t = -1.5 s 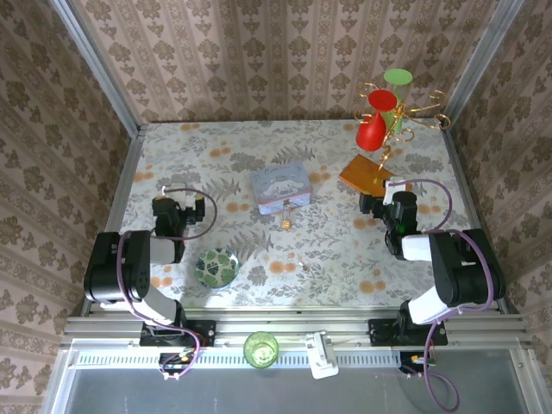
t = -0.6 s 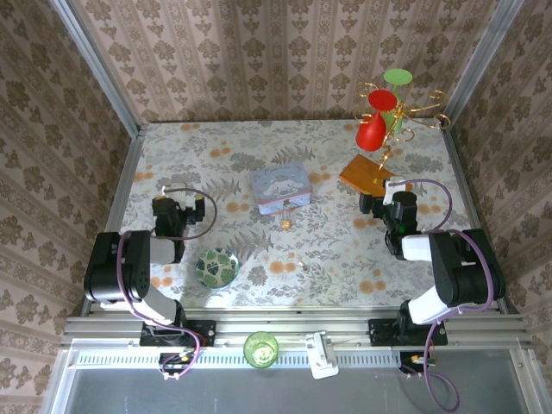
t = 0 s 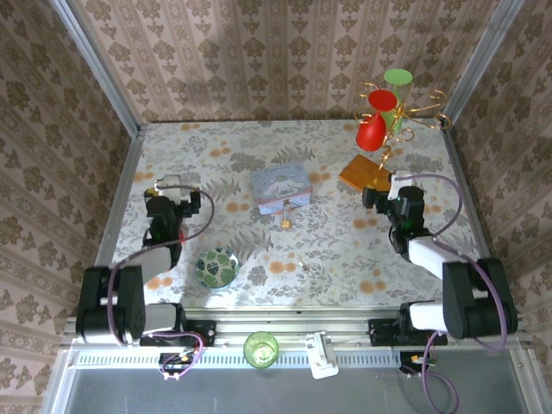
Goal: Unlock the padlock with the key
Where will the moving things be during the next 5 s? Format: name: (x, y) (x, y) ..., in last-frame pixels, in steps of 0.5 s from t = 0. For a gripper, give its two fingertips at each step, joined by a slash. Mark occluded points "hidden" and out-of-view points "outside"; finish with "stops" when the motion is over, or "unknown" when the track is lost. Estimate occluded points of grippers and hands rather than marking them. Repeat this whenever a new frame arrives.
small silver key: (303, 266) (303, 266) (303, 266) hidden hidden (302, 268) (304, 264) (304, 242) (304, 221) (301, 216) (298, 218)
robot's left gripper: (159, 188)/(191, 188) (201, 176)/(231, 177) (262, 221)/(288, 225) (264, 230)/(287, 230) (265, 231)/(287, 230) (260, 234)/(280, 231) (266, 236)/(284, 235) (276, 238)/(285, 228) (299, 225)/(300, 210) (298, 221)/(295, 205) (298, 215)/(295, 201)
robot's right gripper: (370, 186)/(401, 186) (342, 197)/(369, 195) (310, 253)/(326, 245) (304, 272)/(315, 264) (303, 274)/(311, 268) (306, 267)/(307, 267) (306, 261)/(306, 261) (309, 242)/(309, 242) (305, 218)/(305, 218) (300, 209)/(300, 209) (296, 213)/(296, 213)

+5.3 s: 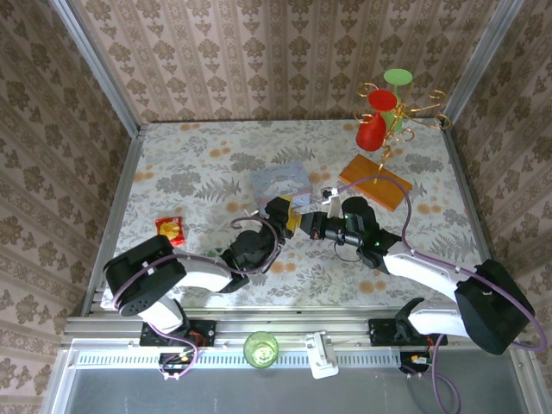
small silver key: (298, 220) (298, 222) (298, 220) (294, 206) (304, 199) (306, 199) (302, 200) (302, 200) (299, 204) (298, 213) (296, 219)
robot's left gripper: (293, 210)/(290, 197) (293, 209)/(292, 201) (295, 211)/(295, 208) (293, 205)/(293, 205) (301, 191)/(301, 191) (305, 196)/(305, 196) (300, 195)/(300, 195) (303, 194)/(303, 194) (299, 195)/(302, 196) (287, 191)/(297, 192) (296, 204)/(303, 206)
robot's right gripper: (297, 219)/(297, 219) (297, 221)/(297, 221) (298, 221)/(298, 221) (296, 222)/(303, 222) (305, 210)/(312, 203) (301, 212)/(302, 208) (300, 211)/(301, 208) (299, 208)/(299, 206) (300, 208)/(300, 208) (299, 218)/(299, 218) (298, 223)/(298, 223)

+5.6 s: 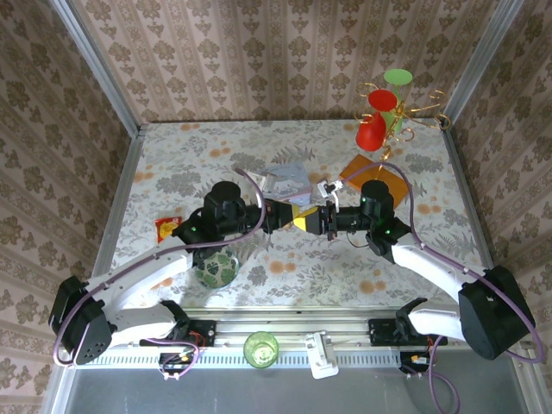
small silver key: (293, 218) (294, 211) (292, 202) (291, 200) (289, 200) (287, 201) (285, 202) (283, 203) (283, 203) (283, 203) (284, 208)
robot's left gripper: (297, 209)/(298, 209) (293, 205)/(293, 205) (291, 193)/(291, 193) (288, 190)/(288, 190) (289, 190)/(289, 190) (288, 190)/(288, 190) (284, 193)/(284, 193) (283, 194)/(283, 194) (284, 190)/(284, 190) (284, 191)/(284, 191) (279, 191)/(287, 194)
robot's right gripper: (295, 221)/(295, 221) (295, 223)/(298, 213) (295, 207)/(297, 198) (291, 209)/(291, 203) (288, 209)/(288, 205) stops

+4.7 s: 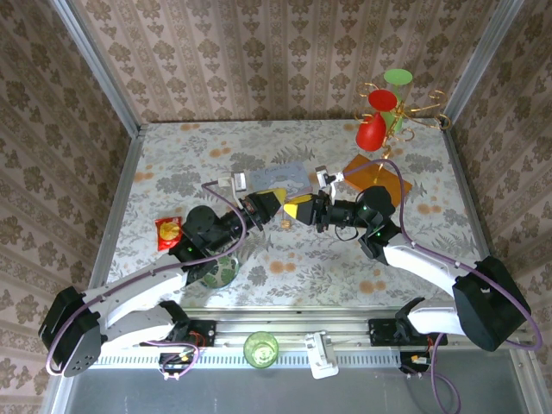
small silver key: (283, 203) (284, 211) (306, 216) (314, 223) (316, 225) (318, 228) (319, 230) (325, 230) stops
robot's left gripper: (284, 191)/(284, 191) (266, 191)/(281, 193) (267, 205)/(292, 203) (275, 219)/(297, 218) (281, 216)/(299, 213) (290, 223)/(304, 220) (290, 217)/(302, 212) (293, 211)/(303, 202) (294, 212)/(302, 205) (296, 212)/(302, 206) (294, 222)/(297, 220)
robot's right gripper: (285, 206)/(285, 206) (286, 210)/(286, 210) (314, 218)/(314, 218) (320, 224)/(320, 224) (321, 225)/(321, 225) (322, 228)/(322, 228) (325, 229)/(325, 229) (330, 229)/(330, 229) stops

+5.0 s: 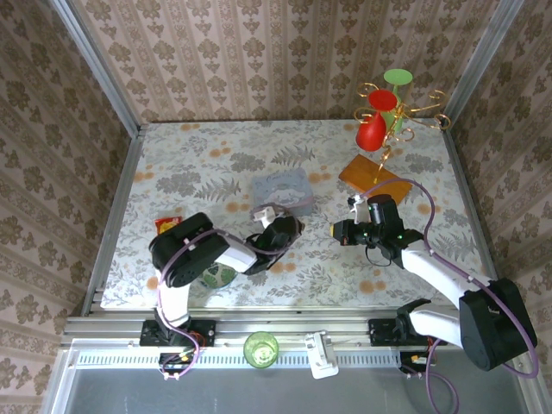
small silver key: (328, 230) (313, 239) (305, 244) (304, 242) (304, 240) hidden hidden hidden hidden hidden hidden
light blue tin box: (283, 195) (278, 204) (278, 205) (278, 205) (279, 205) (279, 206) (279, 207) (282, 209) (285, 211) (285, 213) (282, 215)
robot's left gripper: (294, 222)/(296, 221) (284, 232)/(288, 228) (286, 231)/(288, 229) (286, 231)/(286, 230) (285, 233)/(292, 228) (285, 234)/(292, 229) (286, 234)/(293, 229) (295, 233)/(303, 227) (299, 239)/(308, 231) (299, 239)/(305, 234) (285, 243)/(286, 242)
robot's right gripper: (332, 229)/(332, 229) (314, 244)/(314, 244) (305, 244)/(305, 244) (306, 246)/(306, 246) (314, 235)/(314, 235) (305, 174)/(305, 174) (297, 177)/(297, 177) (296, 175)/(296, 175) (296, 176)/(296, 176) (297, 179)/(297, 179) (298, 184)/(298, 184)

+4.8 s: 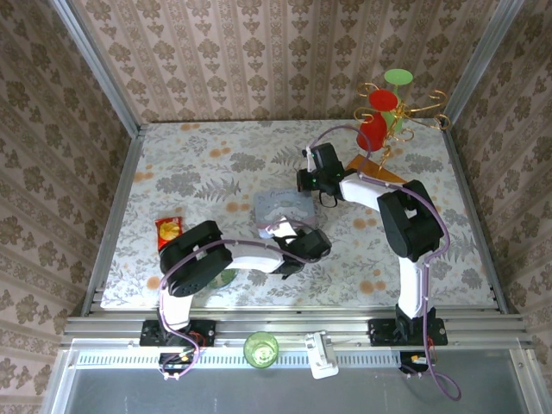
small silver key: hidden hidden hidden hidden (310, 251) (313, 245) (314, 247) (311, 234) (301, 228) (289, 224) (291, 221)
light blue tin box: (285, 214) (277, 217) (280, 217) (292, 216) (300, 215) (302, 215) (306, 217) stops
robot's left gripper: (297, 239)/(300, 237) (279, 246)/(280, 245) (284, 245)/(286, 244) (298, 238)/(299, 237) (302, 241)/(303, 240) (302, 240)/(303, 240) (301, 247)/(306, 244) (294, 235)/(307, 232) (291, 215)/(298, 206) (297, 213)/(299, 202) (292, 208)/(293, 202)
robot's right gripper: (299, 179)/(299, 179) (299, 189)/(299, 189) (309, 193)/(309, 193) (319, 245)/(319, 245) (314, 252)/(314, 252) (316, 245)/(316, 245) (319, 249)/(319, 249) (316, 238)/(316, 238) (309, 215)/(309, 215) (291, 223)/(291, 223) (294, 222)/(294, 222)

